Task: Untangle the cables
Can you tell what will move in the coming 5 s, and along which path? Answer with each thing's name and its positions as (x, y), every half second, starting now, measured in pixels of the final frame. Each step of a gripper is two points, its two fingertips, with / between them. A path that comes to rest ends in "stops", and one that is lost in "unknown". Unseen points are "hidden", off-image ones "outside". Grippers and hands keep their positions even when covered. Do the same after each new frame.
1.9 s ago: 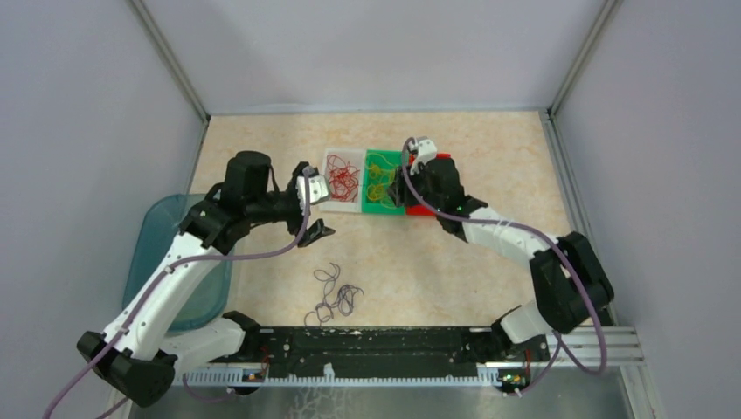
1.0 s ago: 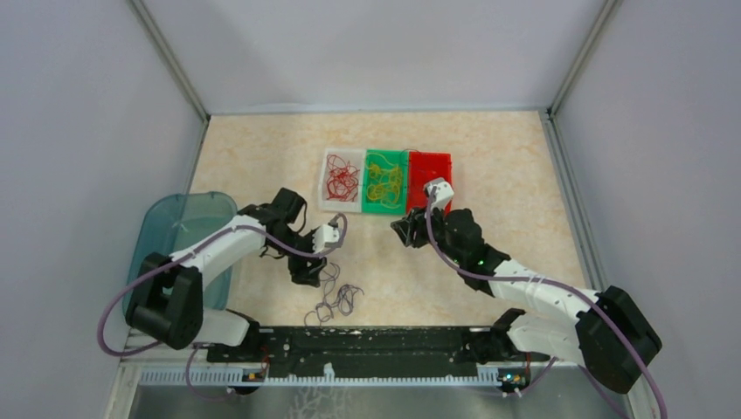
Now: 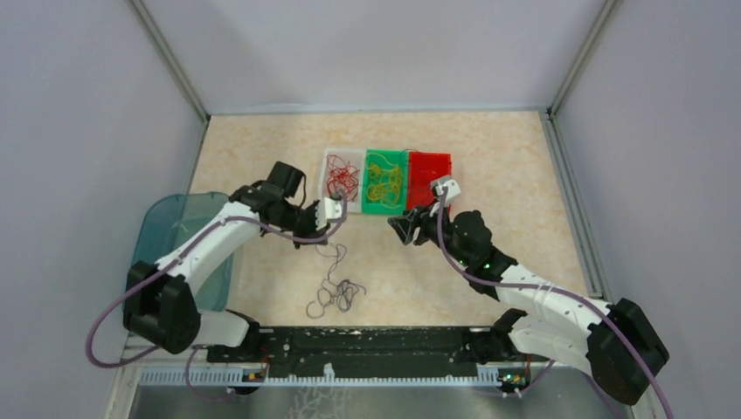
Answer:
purple cable: (331, 282) (340, 239) (338, 232) (331, 207) (326, 163) (333, 170) (333, 179) (303, 142) (304, 147) (330, 190) (336, 202)
purple cable: (345, 295) (346, 255) (343, 254) (334, 245) (332, 270) (333, 277) stops
robot's left gripper: (327, 244)/(327, 244) (328, 209)/(328, 209) (328, 209)/(328, 209) (323, 175)/(323, 175) (306, 128)/(306, 128) (299, 122)/(299, 122) (316, 155)/(316, 155) (277, 95)/(277, 95) (288, 111)/(288, 111) (317, 159)/(317, 159) (320, 166)/(320, 166)
robot's right gripper: (389, 218)/(402, 211) (349, 231)/(366, 205) (316, 229)/(326, 203) (310, 241)/(317, 223) (319, 255)/(323, 247) (330, 252)/(342, 232) (355, 234)/(373, 206) (368, 257)/(386, 234) (359, 232)/(378, 206) (332, 207)/(349, 175) (323, 189)/(323, 188)

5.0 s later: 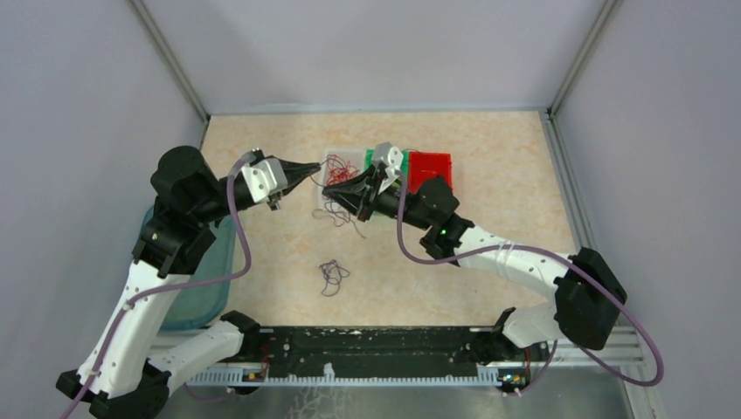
purple cable: (336, 203) (392, 161) (430, 162) (430, 170) (429, 177) (428, 185) stops
purple cable: (333, 277) (333, 277) (333, 277) (333, 277) (333, 277) (333, 277) (333, 277) (333, 277) (333, 277) (331, 263) (353, 219)
robot's left gripper: (320, 166)/(321, 167) (311, 155)/(328, 198) (307, 158)/(326, 199) (306, 159)/(325, 200) (302, 159)/(322, 199) (303, 160)/(323, 201) (308, 163)/(326, 202) (281, 165)/(302, 194) (263, 169)/(286, 193) (266, 177)/(290, 199) (272, 181)/(293, 204)
robot's right gripper: (323, 188)/(324, 188) (384, 148)/(384, 148) (429, 147)/(430, 147) (430, 153)/(432, 153) (426, 139)/(426, 139) (424, 167)/(434, 165) (423, 147)/(457, 146) (352, 202)/(376, 182) (329, 280)/(343, 257) (331, 264)/(333, 262) (351, 201)/(352, 201)

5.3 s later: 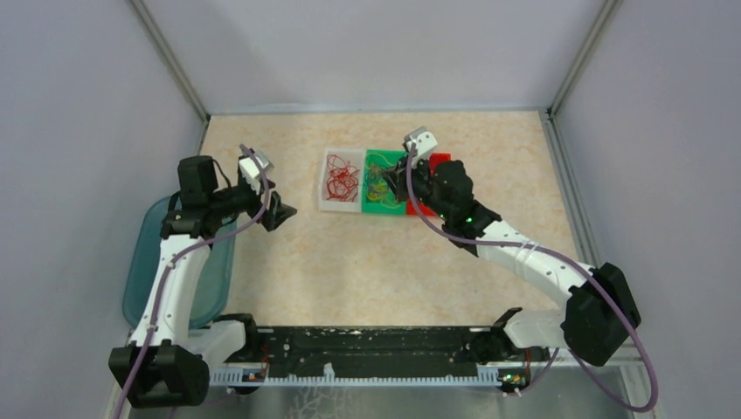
purple cable: (381, 185) (368, 201) (373, 201) (398, 192) (422, 189) stops
robot's left gripper: (275, 185)/(296, 209) (280, 191)/(298, 217) (283, 202)/(300, 228) (282, 200)/(300, 225) (281, 198)/(299, 222) (281, 200)/(300, 222) (282, 223)/(304, 239) (271, 204)/(297, 215) (266, 204)/(294, 213) (264, 196)/(292, 204) (264, 197)/(292, 204)
robot's right gripper: (380, 172)/(380, 171) (371, 185)/(371, 185) (365, 208)/(365, 208) (419, 158)/(420, 158) (432, 167)/(446, 166) (435, 153)/(471, 152) (487, 203)/(520, 217) (507, 208)/(537, 227) (504, 199)/(535, 215) (488, 199)/(521, 206) (488, 197)/(521, 204)

